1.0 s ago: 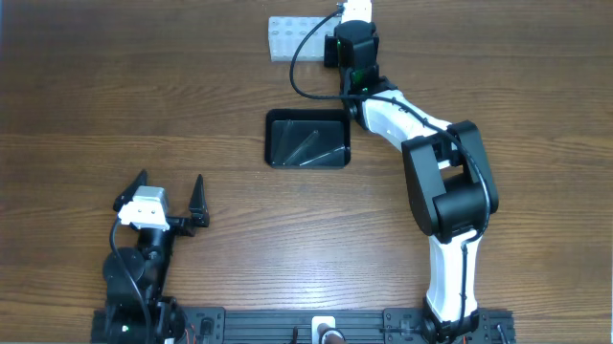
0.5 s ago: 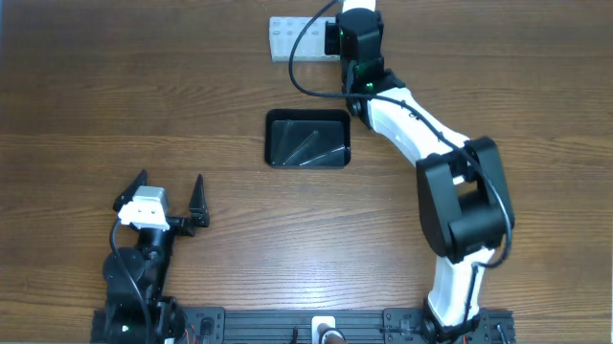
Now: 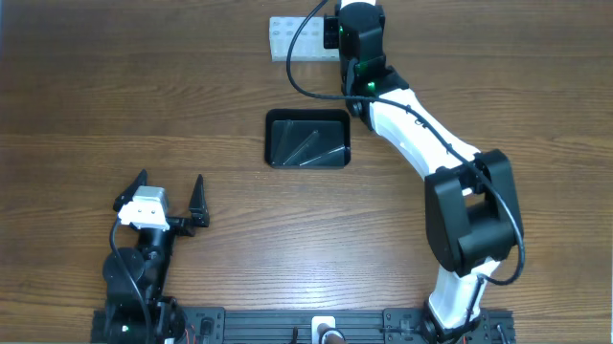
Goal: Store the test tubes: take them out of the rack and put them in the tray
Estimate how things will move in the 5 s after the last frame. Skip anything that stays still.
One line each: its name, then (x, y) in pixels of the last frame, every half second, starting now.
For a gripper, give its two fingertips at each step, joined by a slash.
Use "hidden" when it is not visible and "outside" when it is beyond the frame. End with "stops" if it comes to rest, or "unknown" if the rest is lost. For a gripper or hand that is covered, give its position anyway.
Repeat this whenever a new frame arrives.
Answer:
clear test tube: hidden hidden (302, 132) (298, 142) (293, 144) (292, 145) (297, 146) (300, 148) stops
clear test tube: (302, 148) (302, 148) (302, 148) (303, 150) (313, 154) stops
robot's right gripper: outside (326, 66)/(330, 66) (305, 102)/(306, 102) (303, 117)/(307, 117) (299, 117)/(310, 116) (347, 36)/(397, 31) (443, 98)/(511, 96) (442, 169)/(503, 173) (432, 173)/(486, 177) stops

